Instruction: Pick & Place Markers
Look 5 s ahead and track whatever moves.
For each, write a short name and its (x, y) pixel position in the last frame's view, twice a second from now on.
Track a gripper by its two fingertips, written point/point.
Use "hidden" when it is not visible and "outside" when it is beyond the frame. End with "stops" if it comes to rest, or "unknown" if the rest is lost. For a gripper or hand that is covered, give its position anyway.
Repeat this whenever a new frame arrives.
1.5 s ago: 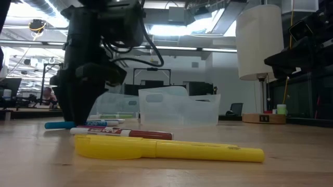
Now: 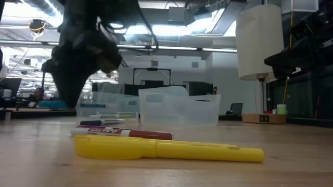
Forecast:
blue-capped marker: (71, 105) (92, 92) (113, 79) (117, 80) (110, 90) (106, 99) (105, 106) (105, 113) (105, 116) stops
robot's left gripper: (69, 107)/(70, 107) (103, 71)/(104, 70) (117, 74)/(118, 74) (110, 80)/(111, 80) (103, 88)/(104, 88) (100, 100)/(101, 100) (99, 102)/(101, 102) (99, 102)/(101, 102) (98, 102)/(101, 102) (102, 91)/(107, 90) (112, 76)/(113, 75)

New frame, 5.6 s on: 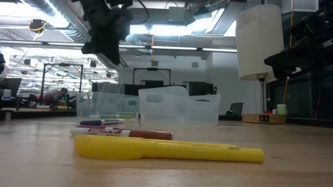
purple-capped marker: (102, 123) (102, 123) (102, 123) (102, 123) (102, 123) (101, 123) (98, 122) (96, 122) (96, 122) (94, 123) (91, 113)
robot's left gripper: (116, 64)/(116, 64) (116, 58)/(116, 58) (113, 84)/(114, 84) (103, 97)/(109, 96) (87, 116)/(100, 119) (88, 119)/(101, 123) (90, 120)/(103, 123) (89, 125)/(101, 129) (90, 127)/(95, 128) (89, 128)/(91, 128) (90, 114)/(91, 115)

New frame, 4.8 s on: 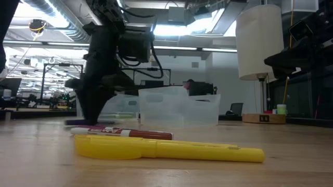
purple-capped marker: (89, 123) (93, 98) (106, 68) (113, 67) (113, 74) (111, 84) (109, 94) (108, 102) (108, 109) (108, 115) (108, 115)
robot's left gripper: (88, 123)/(90, 124) (92, 99)/(93, 99) (105, 70)/(107, 69) (113, 69)/(114, 68) (108, 73)/(109, 73) (105, 77)/(106, 77) (103, 94)/(104, 94) (104, 104)/(105, 104) (103, 104)/(105, 104) (102, 102)/(105, 102) (107, 80)/(112, 77)

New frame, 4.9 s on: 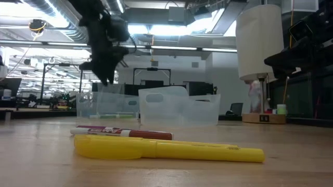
robot's left gripper: (105, 85)/(110, 83) (109, 65)/(115, 61) (80, 55)/(88, 51) (42, 45)/(53, 43) outside/(6, 41) outside outside outside outside outside outside

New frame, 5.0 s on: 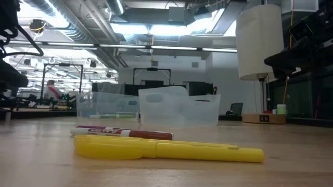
pink marker: hidden hidden (4, 120) (19, 121) (10, 119) (5, 118) stops
robot's left gripper: outside outside outside outside outside (14, 80)/(14, 80) (20, 80)/(20, 80) (51, 70)/(51, 70) (41, 97)/(41, 97) (31, 89)/(31, 89) (27, 87)/(27, 87)

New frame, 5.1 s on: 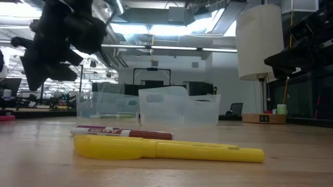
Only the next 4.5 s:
robot's left gripper: (31, 88)/(31, 88) (21, 98)/(21, 98) (15, 107)/(15, 107) (12, 110)/(12, 110) (19, 113)/(19, 113) (9, 117)/(9, 117) (6, 119)/(6, 119) (6, 120)/(6, 120) (32, 118)/(32, 118) (64, 89)/(64, 89)

